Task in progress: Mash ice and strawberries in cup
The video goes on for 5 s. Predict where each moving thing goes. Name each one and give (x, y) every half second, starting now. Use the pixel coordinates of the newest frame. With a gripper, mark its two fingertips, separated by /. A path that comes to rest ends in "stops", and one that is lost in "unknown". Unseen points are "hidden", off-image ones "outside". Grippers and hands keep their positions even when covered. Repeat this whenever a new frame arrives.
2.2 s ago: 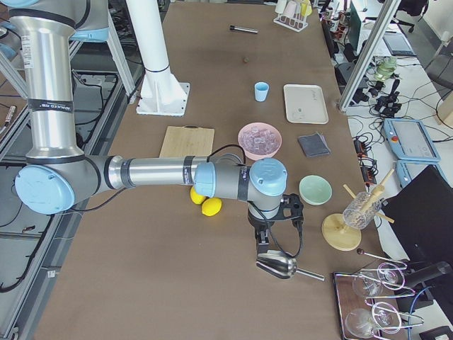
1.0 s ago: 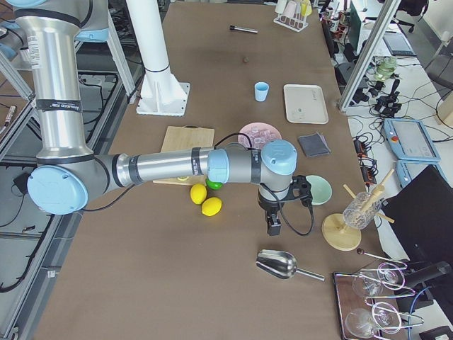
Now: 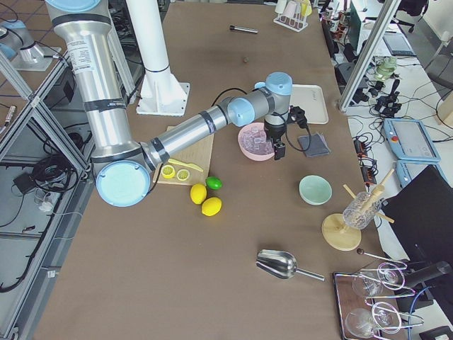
clear ice cube: (263, 142) (263, 142) (263, 142) (263, 142) (263, 142) (263, 142) (263, 142) (263, 142) (266, 135) (270, 127) (272, 118)
robot's right gripper: (269, 143)/(277, 160) (264, 133)/(272, 148) (261, 132)/(265, 145) (262, 133)/(265, 143) (264, 134)/(267, 145) (264, 135)/(267, 145) (262, 132)/(264, 141) (259, 134)/(262, 143) (259, 136)/(261, 143) (261, 135)/(263, 139) (271, 111)/(272, 115)

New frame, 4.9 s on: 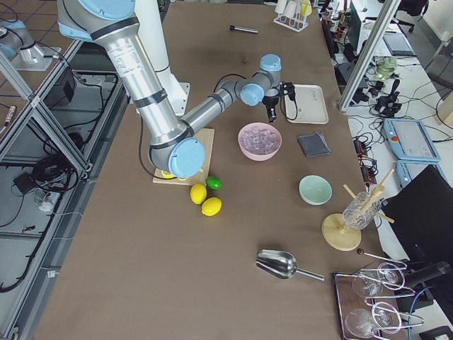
clear ice cube: (273, 120) (268, 108) (264, 95) (260, 86) hidden hidden hidden hidden hidden hidden hidden
robot's right gripper: (269, 118)/(270, 122) (268, 91)/(269, 95) (262, 81)/(262, 85) (261, 81)/(261, 86) (257, 83)/(258, 96) (259, 105)/(260, 118) (261, 120)/(264, 133) (258, 126)/(262, 138) (258, 129)/(262, 139) (256, 131)/(261, 141) (256, 135)/(259, 142)

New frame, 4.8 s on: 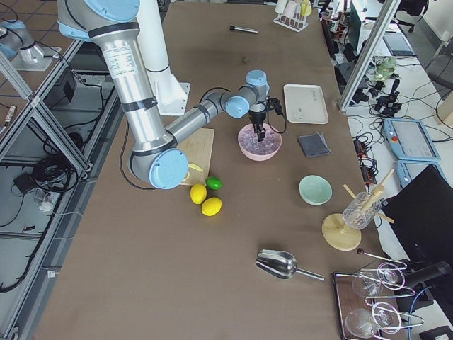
robot's right gripper: (256, 132)/(260, 141) (256, 137)/(259, 143) (257, 138)/(259, 142) (259, 137)/(259, 138) (260, 138)/(260, 139) (260, 138)/(263, 145) (258, 139)/(262, 145) (257, 140)/(260, 146) (256, 142)/(259, 147) (255, 143)/(258, 147) (258, 140)/(260, 144)

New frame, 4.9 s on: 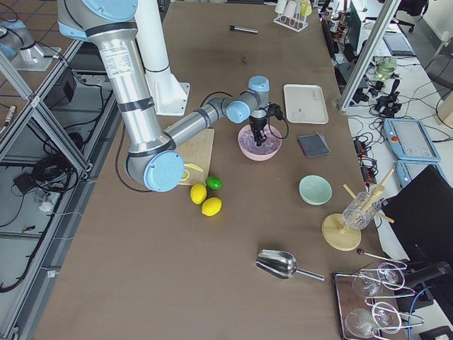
clear ice cube: (260, 144) (260, 123) (260, 102) (260, 87) (257, 85) (258, 84) (261, 85) hidden hidden hidden hidden
robot's right gripper: (257, 142)/(259, 145) (265, 127)/(267, 130) (264, 97)/(265, 100) (259, 82)/(259, 85) (257, 82)/(257, 85) (259, 81)/(259, 85) (262, 82)/(262, 85) (262, 80)/(262, 86) (263, 80)/(264, 93) (267, 101)/(269, 115) (266, 121)/(270, 135)

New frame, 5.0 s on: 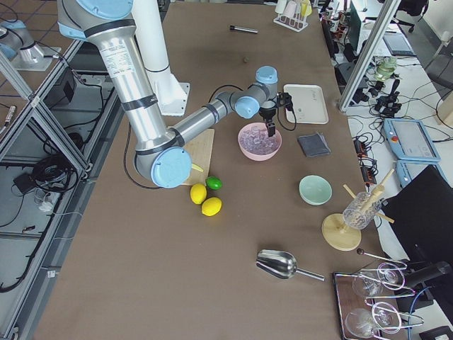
clear ice cube: (259, 142) (259, 142) (259, 142) (259, 142) (260, 141) (265, 134) (271, 109) (265, 89) (263, 85) (263, 87) hidden
robot's right gripper: (265, 122)/(270, 136) (262, 131)/(267, 143) (257, 135)/(261, 144) (255, 137)/(258, 145) (256, 138)/(258, 143) (261, 133)/(262, 137) (268, 106)/(269, 110) (263, 83)/(263, 86) (262, 81)/(263, 85) (263, 81)/(263, 87) (268, 83)/(269, 96)

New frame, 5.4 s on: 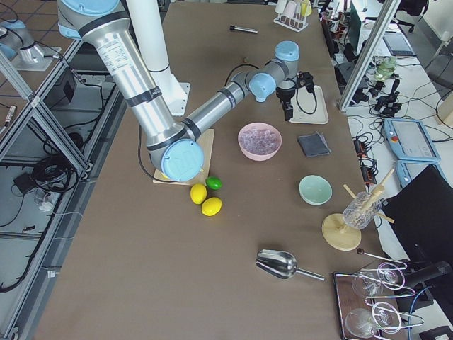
small red strawberry: (246, 60) (246, 60) (246, 60) (246, 60) (246, 60) (246, 60) (246, 60) (245, 61) (249, 63) (254, 66) (257, 67)
robot's left gripper: outside/(265, 4) (275, 9)/(275, 14) (276, 15)/(276, 21) (271, 26)/(271, 32) (265, 41)/(265, 47) (253, 50)/(251, 57) (245, 53)/(243, 60) (243, 58)/(242, 62) (244, 60)/(243, 63) (251, 64)/(250, 66) (260, 71)/(260, 74)
robot's right gripper: (283, 106)/(288, 121) (305, 145)/(314, 165) (305, 167)/(316, 188) (270, 196)/(281, 219) (257, 210)/(266, 235) (256, 210)/(265, 234) (257, 209)/(266, 233) stops

